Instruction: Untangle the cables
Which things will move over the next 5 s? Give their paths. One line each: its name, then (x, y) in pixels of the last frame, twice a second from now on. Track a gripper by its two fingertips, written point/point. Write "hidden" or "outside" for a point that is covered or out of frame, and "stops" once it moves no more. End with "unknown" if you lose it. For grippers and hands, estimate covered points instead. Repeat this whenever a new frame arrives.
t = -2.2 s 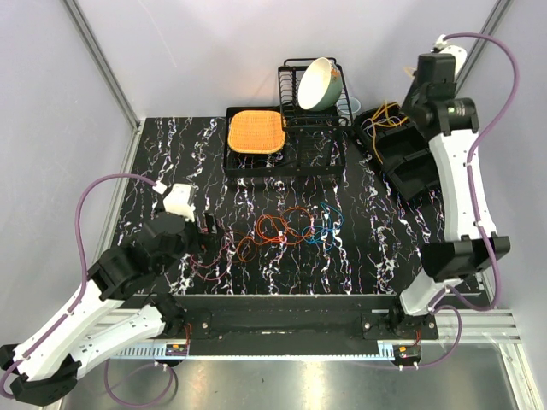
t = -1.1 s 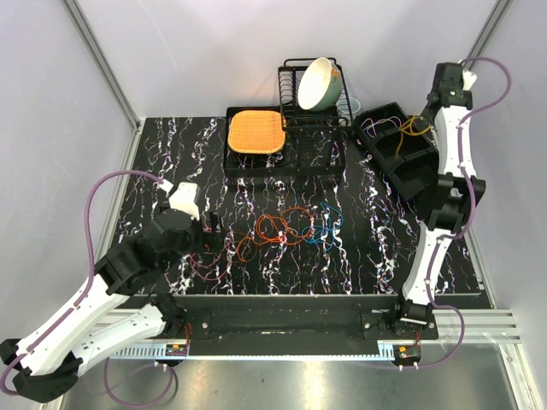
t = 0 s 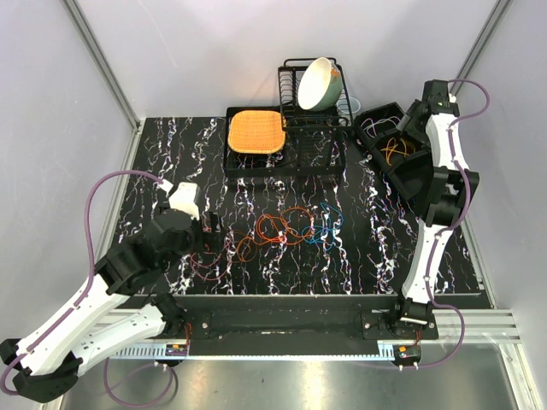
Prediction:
pink cable: (211, 260) (211, 260) (211, 260) (211, 260) (210, 260) (210, 255) (218, 227) (233, 211) (263, 235) (271, 247) (270, 251)
left gripper: (215, 214)/(166, 208) (224, 223)/(184, 219) (235, 232)/(206, 233) (240, 239)/(221, 243) (227, 234)/(215, 236) (218, 223)/(214, 225) (220, 196)/(217, 198) (233, 196)/(231, 199) (265, 220)/(263, 223) (274, 230)/(274, 232) (275, 232)/(274, 235)
right gripper: (398, 127)/(412, 143) (384, 138)/(398, 152) (368, 152)/(382, 166) (354, 164)/(369, 177) (351, 165)/(367, 177) (350, 165)/(366, 178) (351, 164)/(366, 177) (348, 166)/(361, 179) (317, 190)/(327, 199) (295, 212)/(303, 218) (282, 225)/(288, 230)

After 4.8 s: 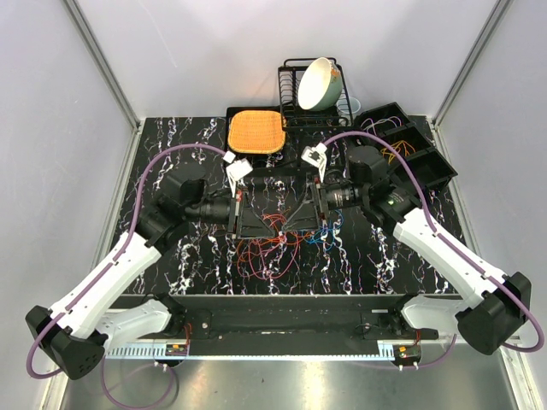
pink cable: (270, 251) (270, 250) (271, 248) (273, 248) (286, 193) (333, 141) (404, 73) (421, 122) (431, 135) (440, 141) (426, 160)
left gripper: (275, 232)/(274, 235) (275, 233)/(274, 235) (274, 234)/(273, 237) (275, 232)/(274, 236) (254, 207)/(260, 228) (225, 205)/(226, 240) (222, 208)/(218, 244) (219, 209)/(216, 244) stops
right gripper: (283, 225)/(289, 231) (281, 222)/(286, 227) (281, 217)/(286, 222) (280, 219)/(282, 221) (302, 163)/(305, 165) (361, 93)/(364, 97) (417, 72)/(419, 75) (440, 82)/(443, 85) (454, 87)/(457, 89) (459, 92)/(461, 94) (438, 125)/(441, 127)

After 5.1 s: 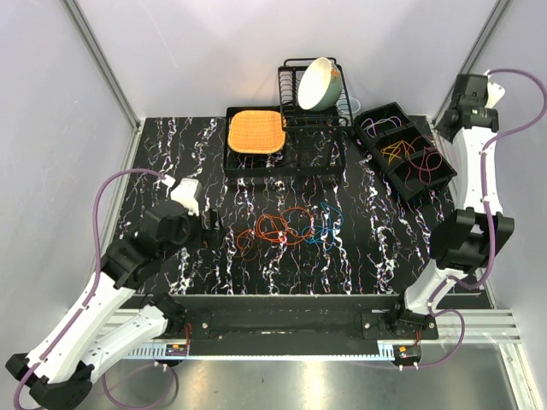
pink cable: (424, 162) (426, 164) (424, 168) (422, 172) (418, 174) (421, 172) stops
left gripper: (215, 209)/(214, 246) (213, 210)/(212, 246) (213, 210)/(212, 246) (213, 210)/(212, 246) (213, 210)/(212, 246) (215, 210)/(213, 246) (214, 210)/(213, 245) (215, 211)/(213, 245) (230, 227)/(223, 250) (244, 243)/(232, 255) (251, 241)/(237, 245)
right gripper: (436, 128)/(438, 131) (436, 133)/(438, 136) (436, 144)/(438, 146) (433, 154)/(436, 157) (426, 164)/(430, 167) (426, 155)/(437, 167) (421, 148)/(436, 164) (411, 144)/(426, 161) (390, 160)/(407, 176) (370, 177)/(387, 190) (356, 188)/(373, 201)

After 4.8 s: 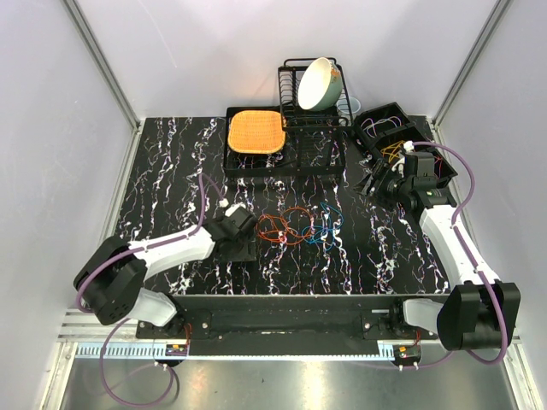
brown cable: hidden hidden (246, 222) (254, 230) (275, 226) (293, 230) hidden hidden hidden hidden hidden
left gripper: (255, 255)/(238, 259) (244, 209)/(235, 213) (237, 178)/(234, 181) (248, 209)/(245, 212) (273, 211)/(269, 213) (294, 227)/(291, 229) (303, 252)/(299, 252) (305, 257)/(301, 257) stops
right gripper: (356, 188)/(373, 201) (356, 188)/(373, 201) (354, 188)/(371, 201) (344, 189)/(364, 201) (340, 205)/(359, 218) (339, 221)/(358, 231) (340, 230)/(359, 240) (333, 242)/(351, 251) (328, 249)/(344, 255) (324, 249)/(338, 253) (321, 248)/(328, 250)

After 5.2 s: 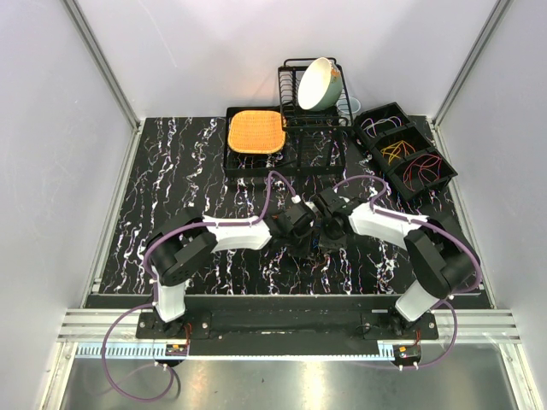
brown cable: hidden (316, 203) (335, 157) (350, 133) (400, 102) (429, 91) (426, 86) (431, 92) (411, 118) (406, 128) (402, 136)
left gripper: (306, 255)/(300, 256) (302, 219)/(299, 249) (243, 202)/(244, 240) (220, 212)/(172, 206) (215, 217)/(163, 209) stops
right gripper: (320, 247)/(324, 249) (330, 206)/(333, 208) (348, 152)/(350, 154) (366, 124)/(369, 127) (402, 98)/(404, 100) (429, 84)/(431, 87) (438, 77)/(440, 80) (441, 82)/(443, 85) (423, 111)/(425, 114) (417, 119)/(419, 121) (413, 125)/(415, 127)

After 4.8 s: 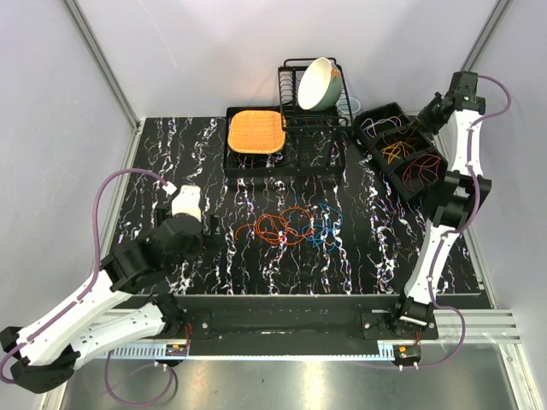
brown cable: (403, 134) (401, 141) (399, 145) stops
right gripper: (414, 122)/(415, 125) (411, 131)/(413, 133) (409, 137)/(412, 140) (408, 127)/(417, 142) (407, 129)/(418, 144) (405, 133)/(415, 146) (404, 135)/(412, 146) (403, 128)/(414, 142) (403, 136)/(413, 148) (405, 139)/(413, 148) (407, 132)/(416, 143)

